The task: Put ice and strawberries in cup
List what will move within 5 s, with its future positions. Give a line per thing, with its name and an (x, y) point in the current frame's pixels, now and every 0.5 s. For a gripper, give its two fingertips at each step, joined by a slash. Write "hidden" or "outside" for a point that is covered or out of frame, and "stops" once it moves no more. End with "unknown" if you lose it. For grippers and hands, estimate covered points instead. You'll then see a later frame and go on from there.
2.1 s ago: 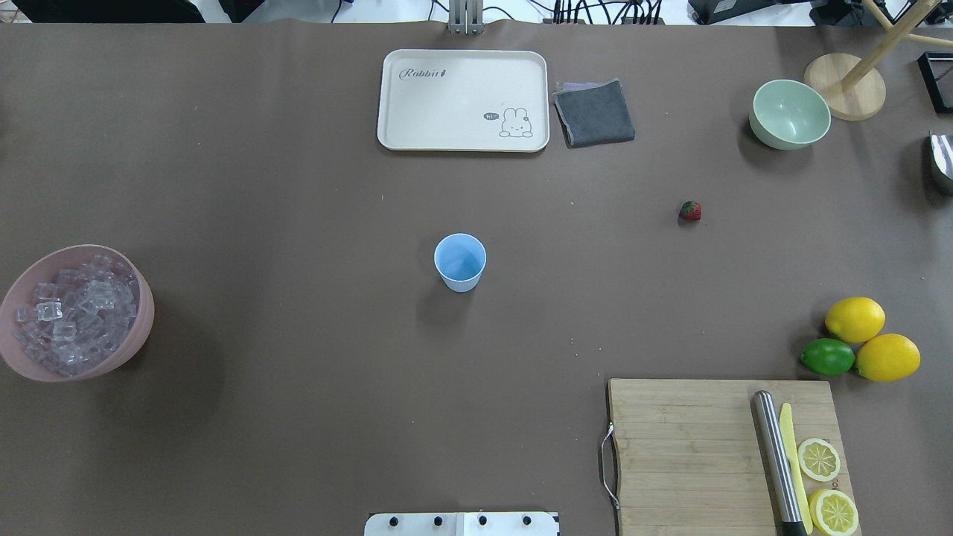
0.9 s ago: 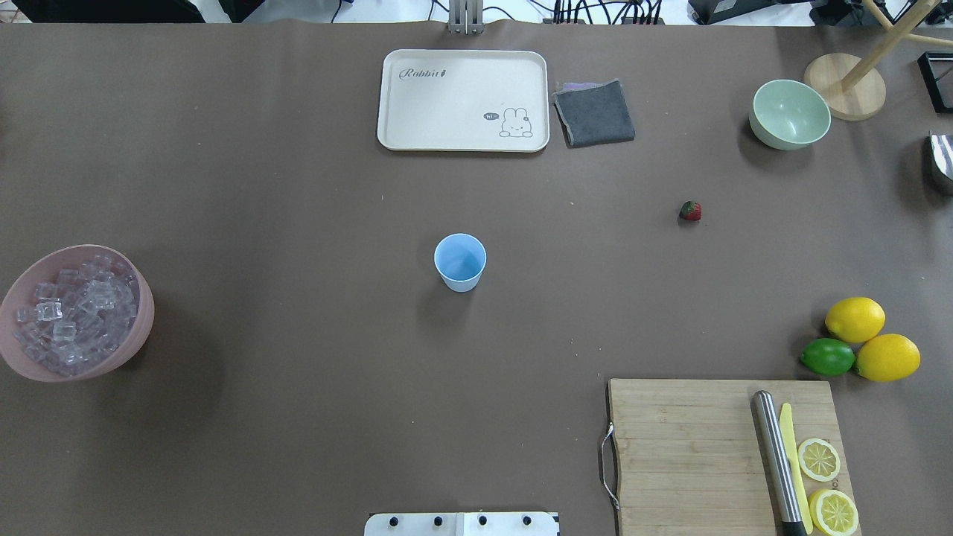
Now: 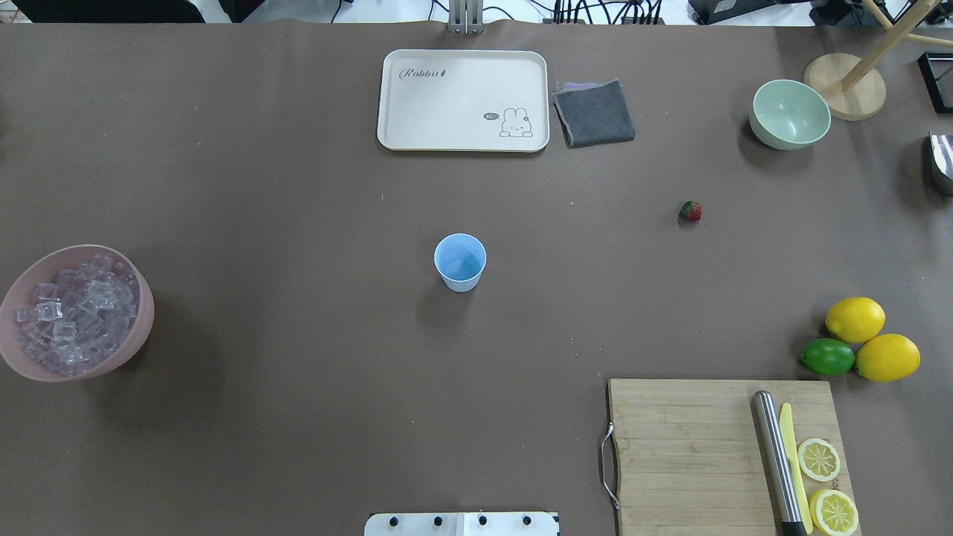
robot's left gripper: outside outside outside/(3, 244) outside/(54, 277) (20, 295)/(77, 308) (22, 303)/(71, 320) (32, 300)/(76, 316) (36, 299)/(80, 314) (40, 300)/(78, 314) (45, 303)/(74, 313) (44, 306)/(69, 316)

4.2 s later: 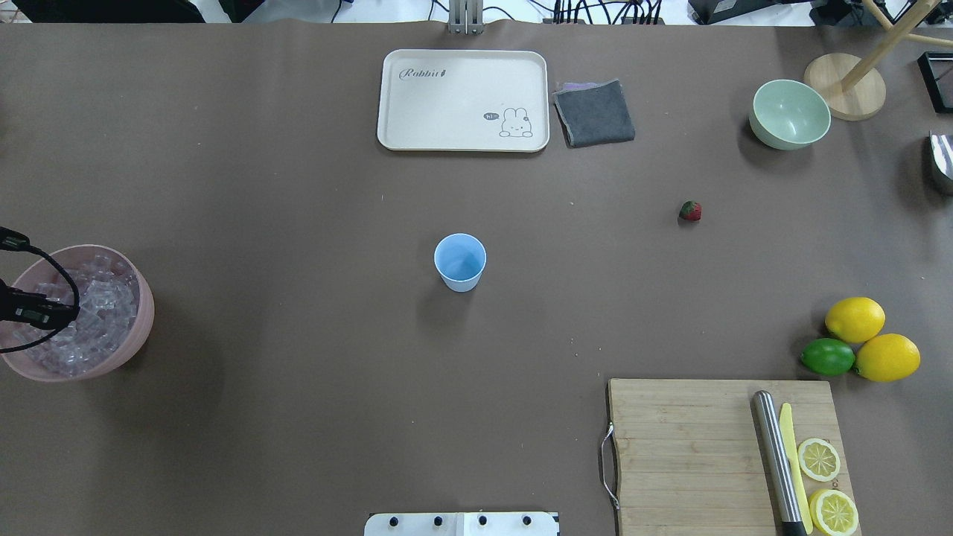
clear ice cube: hidden hidden hidden (57, 313) (101, 279) (146, 246) (254, 234) (390, 238) (446, 242) (459, 249) (460, 267)
robot's left gripper: (43, 301)/(76, 313) (47, 304)/(72, 313) (43, 307)/(68, 316) (51, 308)/(66, 314) (63, 299)/(76, 305) (121, 248)/(133, 254) (258, 229)/(271, 230) (393, 246)/(408, 245) (436, 237)/(452, 234) (448, 248)/(463, 246) (449, 240)/(464, 238)

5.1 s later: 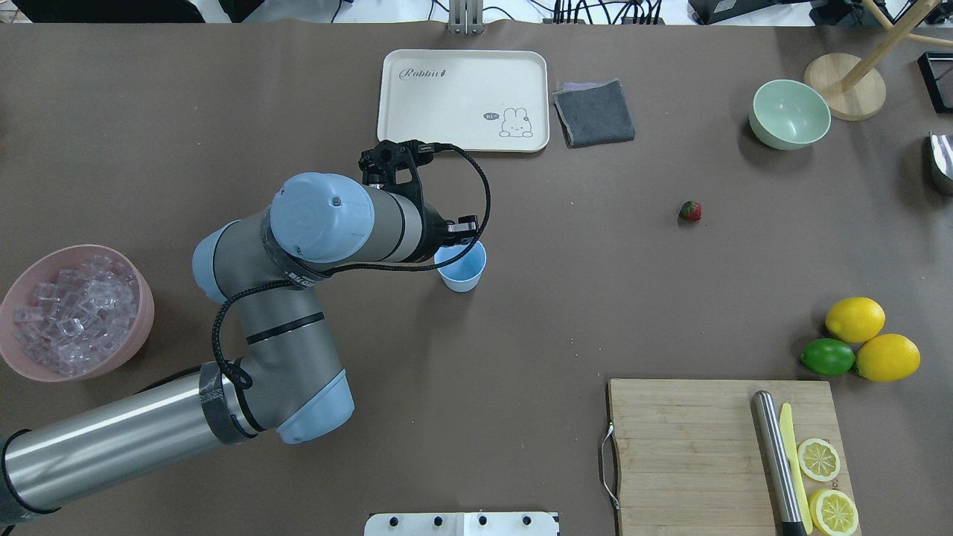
robot's left gripper: (450, 239)/(465, 236) (444, 236)/(476, 234) (366, 223)/(423, 221) (230, 215)/(292, 226) (116, 230)/(176, 250) (79, 256)/(132, 279) (83, 255)/(129, 287) (79, 267)/(120, 302) (81, 273)/(121, 309) (85, 278)/(123, 313) (92, 289)/(123, 318)

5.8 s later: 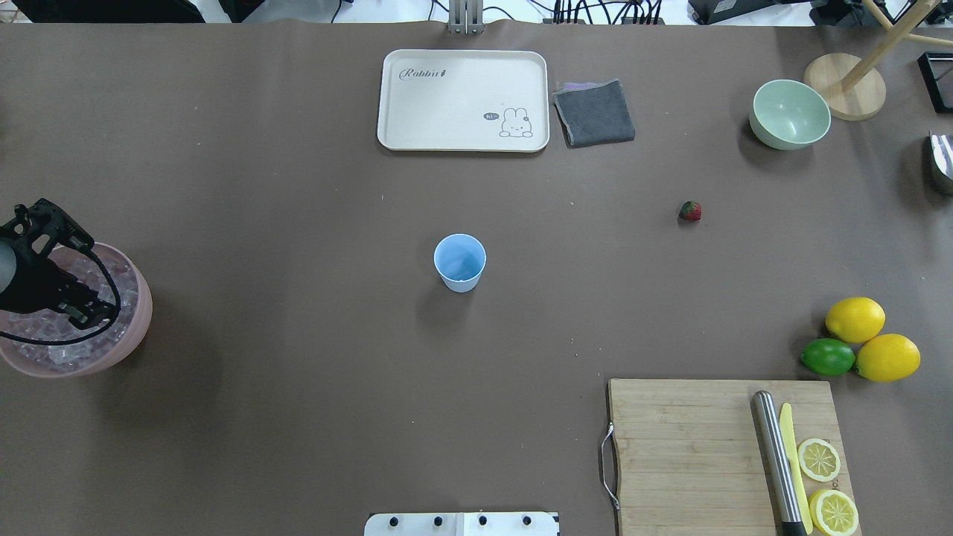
clear ice cube: (95, 322) (87, 299) (68, 278) (124, 262) (234, 243) (344, 224) (427, 227) (460, 244) (461, 259) stops
robot's left gripper: (107, 303)/(116, 312) (93, 284)/(103, 292) (71, 260)/(80, 268) (76, 246)/(86, 252) (194, 190)/(206, 189) (338, 194)/(353, 190) (425, 223)/(442, 220) (451, 223)/(468, 221) (456, 240)/(472, 238) (429, 233)/(469, 233) (344, 205)/(403, 213)

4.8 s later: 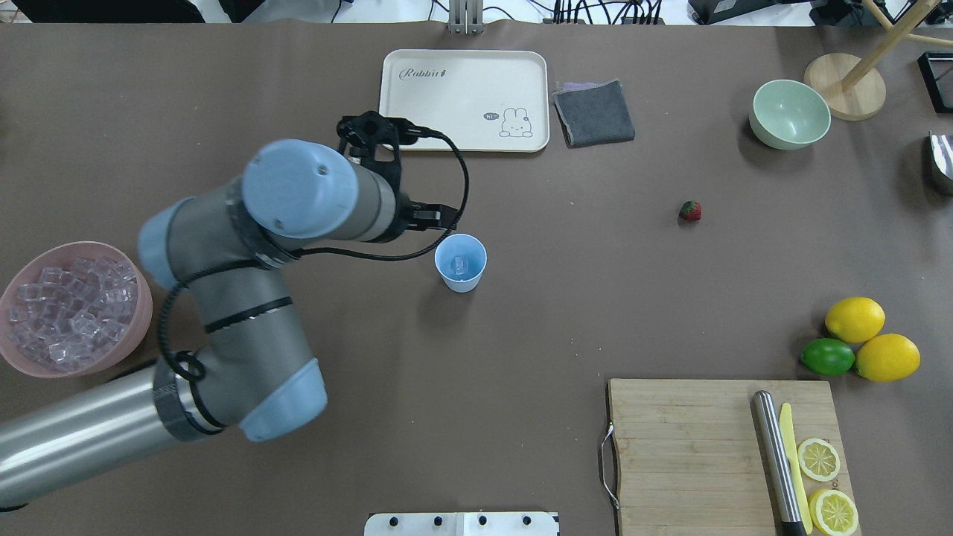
robot's left gripper: (382, 217)/(442, 221) (245, 175)/(303, 191) (77, 168)/(131, 197) (6, 203)/(58, 234) (10, 255)/(52, 290) (12, 270)/(38, 312) (15, 270)/(32, 313) (16, 270)/(30, 314) (26, 278)/(41, 322) (41, 291)/(58, 331) (51, 303)/(66, 338)

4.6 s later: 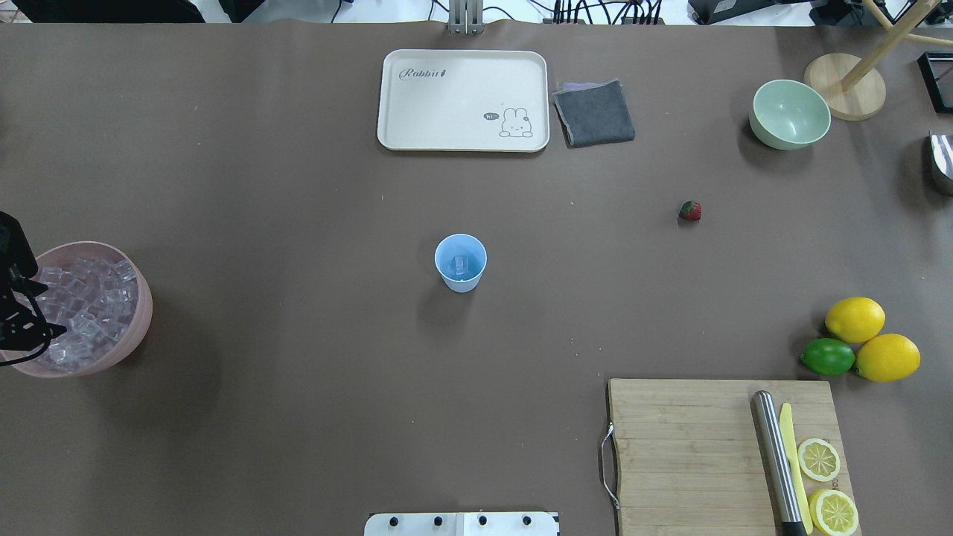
clear ice cube: (61, 329) (63, 331) (64, 332) (66, 332) (67, 329) (83, 306) (145, 234) (270, 201) (407, 239) (434, 245) (454, 248)
robot's left gripper: (43, 293)/(60, 333) (51, 304)/(66, 338) (54, 311)/(65, 336) (56, 312)/(66, 335) (60, 316)/(67, 332) (72, 301)/(77, 314) (132, 230)/(142, 238) (262, 205)/(276, 202) (402, 242)/(415, 235) (448, 237)/(460, 228) (452, 235)/(464, 226)

